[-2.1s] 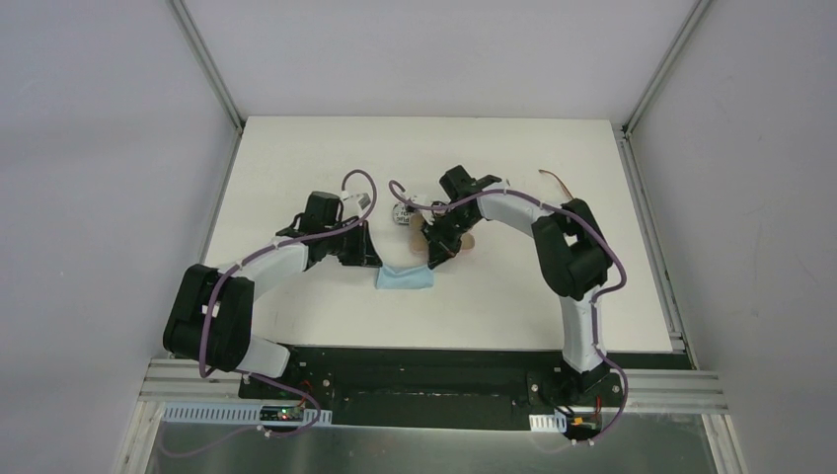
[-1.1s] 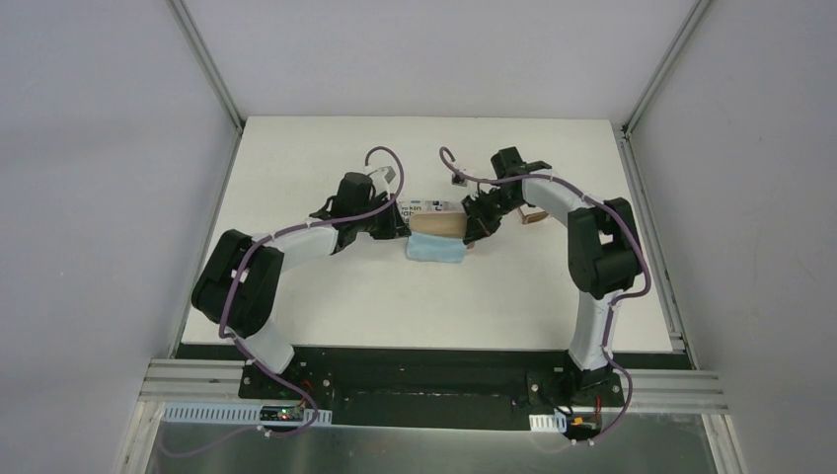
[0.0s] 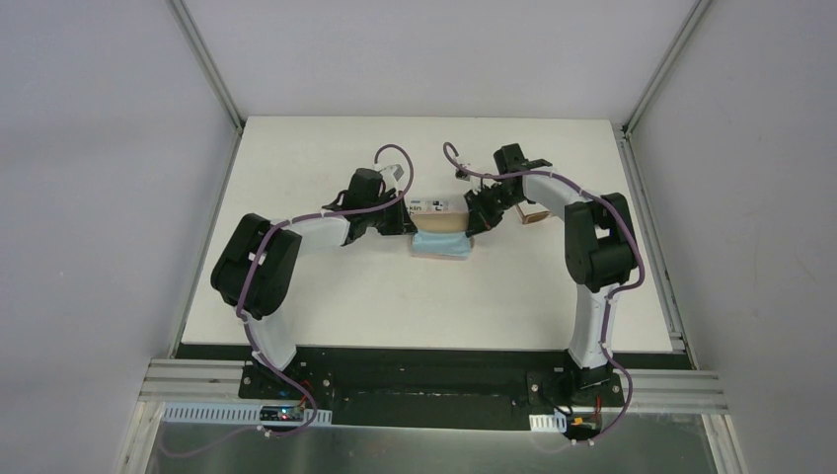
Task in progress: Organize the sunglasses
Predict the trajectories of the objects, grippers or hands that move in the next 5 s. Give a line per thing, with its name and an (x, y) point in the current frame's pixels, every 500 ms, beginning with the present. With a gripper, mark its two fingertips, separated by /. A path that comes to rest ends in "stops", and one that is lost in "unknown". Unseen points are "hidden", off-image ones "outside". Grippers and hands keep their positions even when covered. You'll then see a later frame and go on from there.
brown sunglasses: (541, 206) (541, 206) (541, 206) (541, 206) (541, 206) (541, 206) (541, 206) (541, 206) (537, 210) (521, 224) (500, 245)
robot's left gripper: (418, 228)/(418, 228) (418, 228)/(419, 228) (418, 229)/(419, 229) (416, 231)/(419, 231) (413, 221)/(418, 220) (405, 226)/(416, 227) (407, 238)/(420, 240) (405, 242)/(417, 243) (403, 244)/(416, 245) (404, 243)/(416, 245) (434, 240)/(442, 241)
robot's right gripper: (468, 234)/(468, 234) (467, 231)/(467, 231) (467, 231)/(467, 231) (467, 233)/(468, 232) (467, 229)/(469, 226) (510, 210)/(515, 206) (543, 205)/(549, 194) (555, 208)/(556, 199) (553, 213)/(553, 211) (549, 225)/(549, 224) (510, 267)/(510, 266)

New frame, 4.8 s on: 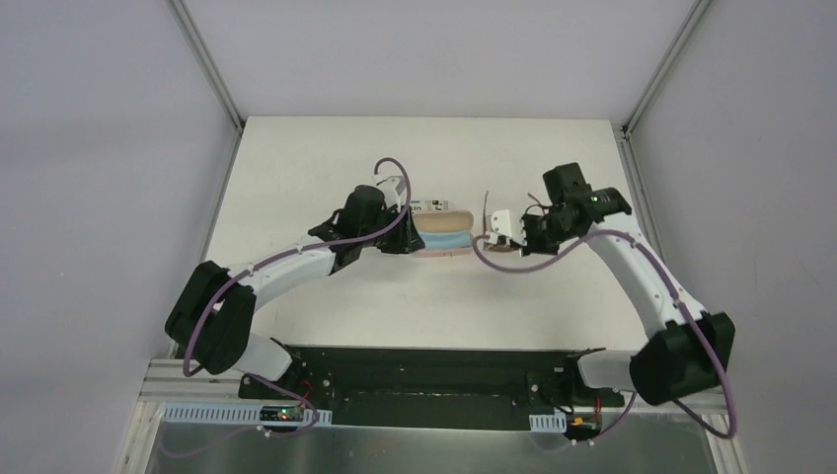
brown sunglasses: (510, 233) (489, 265) (476, 287) (468, 302) (467, 305) (468, 303) (467, 300) (473, 306) (473, 296) stops
robot's left gripper: (416, 242)/(425, 243) (472, 255)/(478, 258) (477, 263)/(484, 267) (487, 202)/(495, 205) (484, 277)/(488, 280) (481, 286)/(485, 289) (475, 295)/(481, 297) (411, 238)/(425, 239) (376, 252)/(395, 253) (369, 255)/(388, 257) (367, 257)/(387, 258)
robot's right gripper: (523, 249)/(522, 248) (498, 287)/(498, 287) (490, 294)/(490, 293) (479, 317)/(479, 317) (478, 309)/(477, 308) (476, 305)/(476, 304) (477, 306)/(477, 305) (482, 312)/(482, 311) (478, 294)/(474, 285) (493, 297)/(492, 261) (492, 306)/(494, 268)

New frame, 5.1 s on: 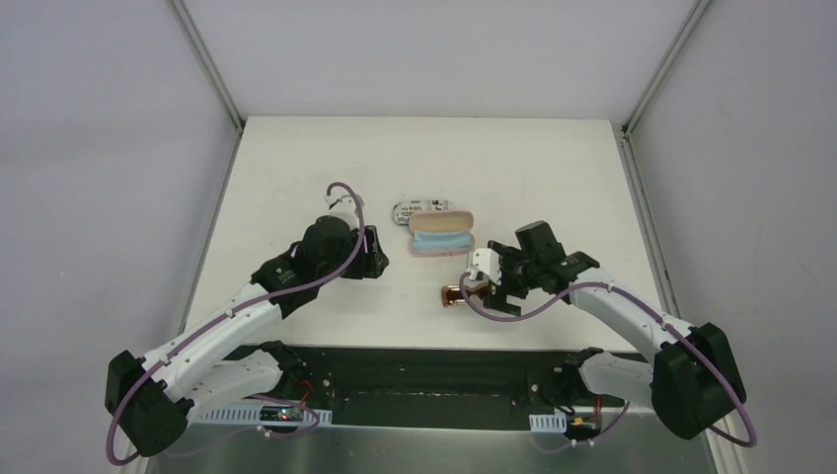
brown sunglasses: (472, 293) (472, 293) (472, 293) (471, 292) (455, 240) (447, 237) stops
robot's left gripper: (367, 257)/(387, 259) (367, 259)/(387, 260) (368, 261)/(387, 263) (368, 261)/(388, 263) (367, 263)/(386, 265) (366, 264)/(385, 265) (365, 266)/(384, 267) (365, 266)/(384, 268) (365, 266)/(384, 268) (365, 273)/(384, 274) (397, 284)/(398, 284)
robot's right gripper: (492, 306)/(494, 268) (488, 310)/(487, 274) (487, 303)/(485, 279) (486, 301)/(484, 283) (473, 248)/(472, 231) (461, 244)/(459, 230) (460, 248)/(458, 234) (460, 248)/(457, 235) (458, 248)/(455, 233) (457, 246)/(455, 226) (459, 196)/(464, 179)

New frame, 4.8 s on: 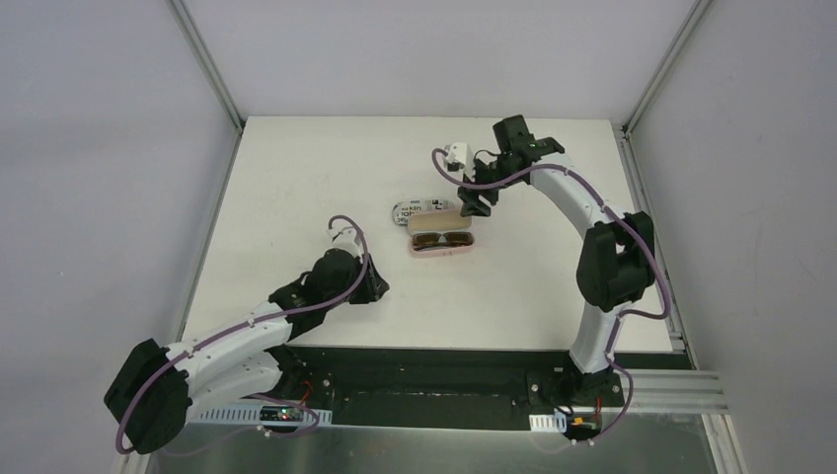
pink glasses case: (441, 234) (441, 234) (442, 235) (441, 236) (437, 238) (435, 239) (435, 241) (434, 245) (428, 262) stops
robot's left gripper: (380, 284)/(387, 283) (426, 277)/(427, 277) (443, 262)/(443, 262) (441, 255)/(441, 255) (438, 256)/(438, 256) (419, 274)/(426, 273) (379, 260)/(401, 259) (391, 256)/(414, 259) (389, 253)/(412, 258) stops
robot's right gripper: (461, 214)/(463, 194) (447, 179)/(454, 166) (435, 203)/(440, 190) (439, 216)/(444, 202) (439, 248)/(444, 235) (452, 233)/(463, 207) (459, 241)/(460, 209) (457, 245)/(455, 228) (461, 279)/(460, 248) (449, 273)/(444, 251) (445, 276)/(447, 245)

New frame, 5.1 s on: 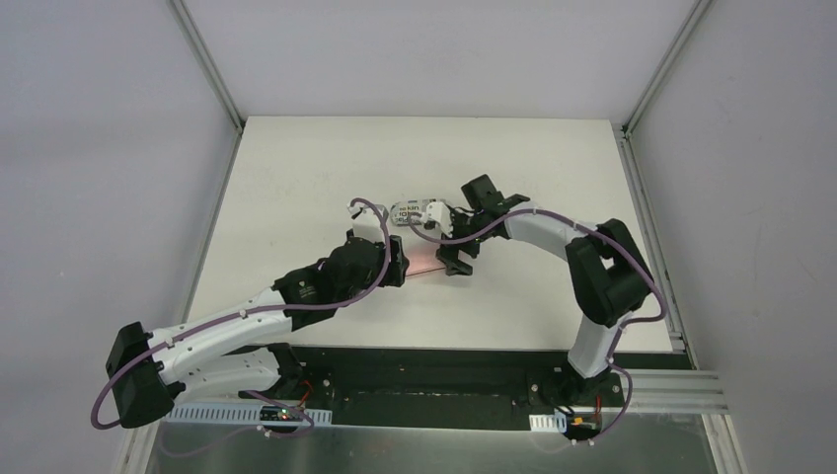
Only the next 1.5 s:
robot's left gripper: (384, 254)/(407, 259) (381, 252)/(404, 257) (365, 234)/(389, 237) (347, 197)/(377, 197)
robot's right gripper: (447, 273)/(450, 241) (439, 257)/(439, 255) (447, 250)/(452, 235) (500, 188)/(535, 172)

